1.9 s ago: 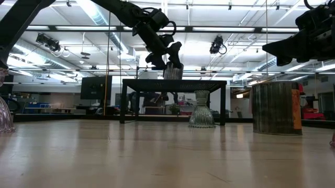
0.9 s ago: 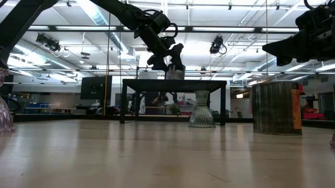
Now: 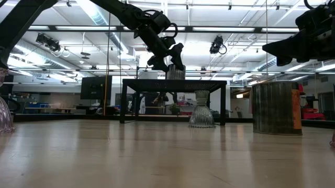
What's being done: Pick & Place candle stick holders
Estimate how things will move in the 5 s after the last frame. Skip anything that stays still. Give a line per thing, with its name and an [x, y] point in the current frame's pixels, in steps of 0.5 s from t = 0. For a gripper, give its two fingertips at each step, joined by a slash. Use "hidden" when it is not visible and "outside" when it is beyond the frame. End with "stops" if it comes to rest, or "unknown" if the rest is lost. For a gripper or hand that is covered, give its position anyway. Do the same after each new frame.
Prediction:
robot's left gripper: [170, 72]/[182, 69] [170, 73]/[182, 69] [169, 73]/[182, 70] [166, 76]/[178, 74] [161, 74]/[173, 72] [160, 69]/[171, 66] [166, 58]/[174, 54] [168, 54]/[174, 51] [171, 58]/[174, 57] [172, 63]/[174, 62] [173, 63]/[173, 62]

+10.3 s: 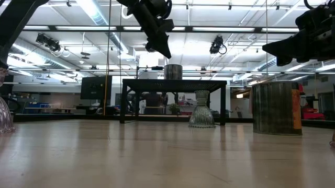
robot's left gripper: [170, 58]/[170, 58] [162, 56]/[162, 56] [144, 56]/[144, 56] [131, 54]/[131, 54] [123, 44]/[123, 44] [100, 36]/[100, 36] [58, 30]/[58, 30] [45, 30]/[44, 29] [31, 36]/[17, 27] [10, 42]/outside [3, 43]/outside

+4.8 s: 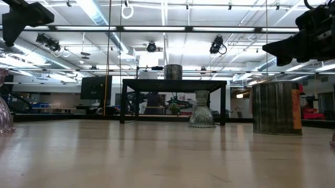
robot's left gripper: [5, 43]/outside outside outside [0, 35]/outside outside [4, 35]/outside [6, 33]/outside [11, 50]/outside [18, 61]/outside [19, 62]/outside [13, 71]/outside

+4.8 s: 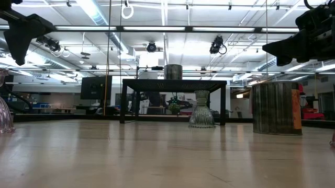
robot's left gripper: [18, 63]/outside [9, 77]/outside [14, 80]/outside [9, 84]/outside [21, 61]/outside [20, 30]/outside outside outside outside outside outside

